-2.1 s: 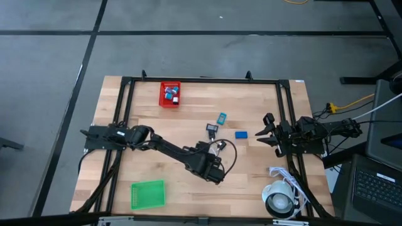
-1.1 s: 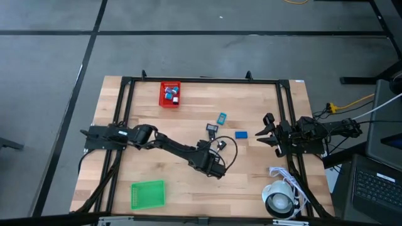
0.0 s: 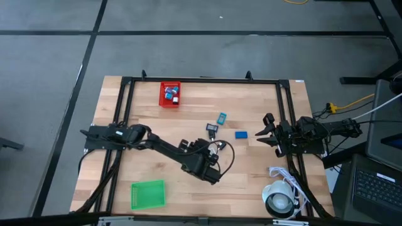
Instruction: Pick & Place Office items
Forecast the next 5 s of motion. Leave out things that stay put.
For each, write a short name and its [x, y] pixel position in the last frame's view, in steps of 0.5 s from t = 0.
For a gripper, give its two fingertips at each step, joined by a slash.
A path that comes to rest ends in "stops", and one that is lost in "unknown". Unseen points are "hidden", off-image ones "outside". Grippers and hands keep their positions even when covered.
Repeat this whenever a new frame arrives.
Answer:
small pink and white item: hidden [198, 123] [195, 107] hidden hidden [193, 91] [182, 90] [167, 88] hidden hidden [175, 95]
robot's left gripper: [198, 141]/[203, 143] [196, 119]/[201, 122] [192, 102]/[197, 105] [212, 113]/[216, 118] [229, 103]/[231, 108] [203, 91]/[206, 95] [174, 85]/[177, 88] [168, 86]/[172, 89] [170, 86]/[177, 91] [200, 110]/[206, 118] [217, 129]/[224, 135]
robot's right gripper: [257, 140]/[255, 135] [257, 140]/[255, 135] [257, 139]/[255, 135] [257, 140]/[255, 135] [257, 141]/[255, 136] [254, 137]/[253, 133] [253, 132]/[253, 128] stops

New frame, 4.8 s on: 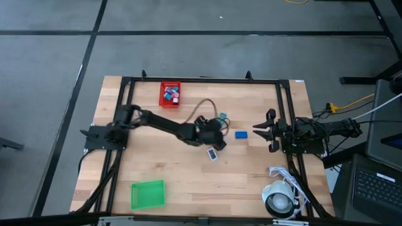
black binder clip: hidden hidden hidden hidden hidden hidden [211, 107] [177, 98] hidden hidden hidden
robot's left gripper: [215, 124]/[221, 132] [216, 133]/[223, 139] [216, 138]/[223, 145] [219, 141]/[226, 148] [224, 140]/[227, 145] [247, 119]/[250, 126] [210, 105]/[213, 110] [171, 93]/[175, 97] [165, 89]/[169, 92] [165, 86]/[173, 91] [176, 100]/[182, 106]

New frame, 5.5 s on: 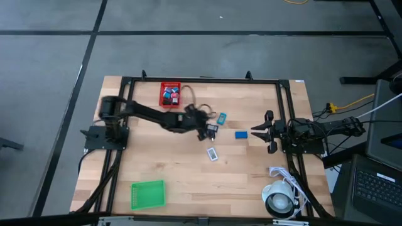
black binder clip: [212, 135] hidden hidden hidden hidden hidden hidden hidden hidden hidden [197, 85]
robot's left gripper: [204, 115]/[208, 124] [210, 124]/[205, 133] [213, 131]/[205, 137] [215, 131]/[207, 136] [217, 132]/[210, 136] [218, 136]/[212, 139] [221, 134]/[217, 139] [238, 130]/[236, 136] [233, 111]/[234, 117] [229, 93]/[231, 98] [195, 85]/[199, 89]

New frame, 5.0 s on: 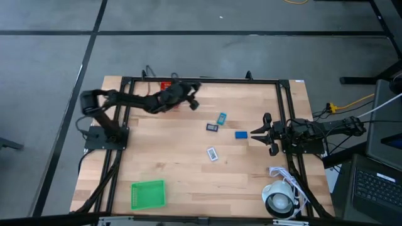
black binder clip: [197, 85] hidden hidden [171, 99] stops
white eraser: [212, 154] [212, 154] [212, 154] [212, 154] [212, 154] [212, 154] [212, 154] hidden hidden hidden [220, 140]
robot's left gripper: [195, 85]/[199, 89] [168, 96]/[172, 99] [168, 96]/[176, 102] [187, 102]/[192, 111] [186, 126]/[191, 135] [200, 130]/[203, 139] [218, 144]/[211, 152] [216, 153]/[208, 158] [217, 153]/[209, 157] [214, 152]/[209, 156] [222, 143]/[219, 148]
robot's right gripper: [251, 137]/[251, 133] [251, 137]/[251, 133] [251, 136]/[250, 132] [252, 121]/[253, 117] [248, 124]/[248, 120] [237, 119]/[239, 112] stops

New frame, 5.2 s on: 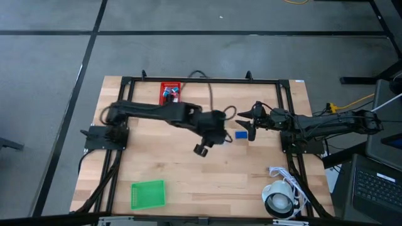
white eraser: [220, 140] [201, 147] [181, 156] [157, 174] hidden hidden hidden hidden [145, 189] stops
robot's left gripper: [222, 138]/[220, 143] [208, 145]/[207, 151] [185, 153]/[185, 158] [158, 170]/[156, 176] [145, 186]/[143, 191] [144, 187]/[141, 193] [146, 185]/[143, 194] [165, 182]/[160, 192] [195, 139]/[193, 149] [201, 123]/[199, 133] [209, 124]/[208, 132]
robot's right gripper: [235, 121]/[237, 114] [235, 121]/[237, 114] [235, 121]/[237, 114] [235, 121]/[237, 116] [232, 120]/[234, 115] [229, 123]/[231, 118] [229, 123]/[231, 118] [229, 123]/[231, 118] [227, 124]/[230, 118] [236, 122]/[238, 114] [245, 123]/[245, 115]

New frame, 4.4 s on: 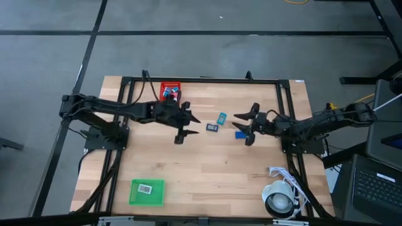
dark navy eraser: [212, 127] [212, 127] [212, 127] [212, 128] [219, 134] [209, 134] [180, 158] [161, 180] [154, 192] [151, 196] [154, 194]
robot's left gripper: [201, 123]/[199, 132] [207, 124]/[205, 133] [213, 123]/[211, 131] [213, 124]/[212, 132] [220, 131]/[218, 136] [210, 131]/[207, 137] [181, 154]/[178, 160] [161, 177]/[159, 184] [155, 190]/[155, 197] [152, 195]/[152, 202] [155, 192]/[155, 199]
robot's right gripper: [232, 122]/[234, 115] [245, 123]/[245, 115] [244, 125]/[244, 117] [244, 125]/[244, 118] [244, 126]/[244, 118] [245, 127]/[245, 119] [245, 127]/[245, 119] [246, 127]/[245, 119] [247, 126]/[247, 117] [247, 126]/[246, 118] [247, 131]/[246, 123]

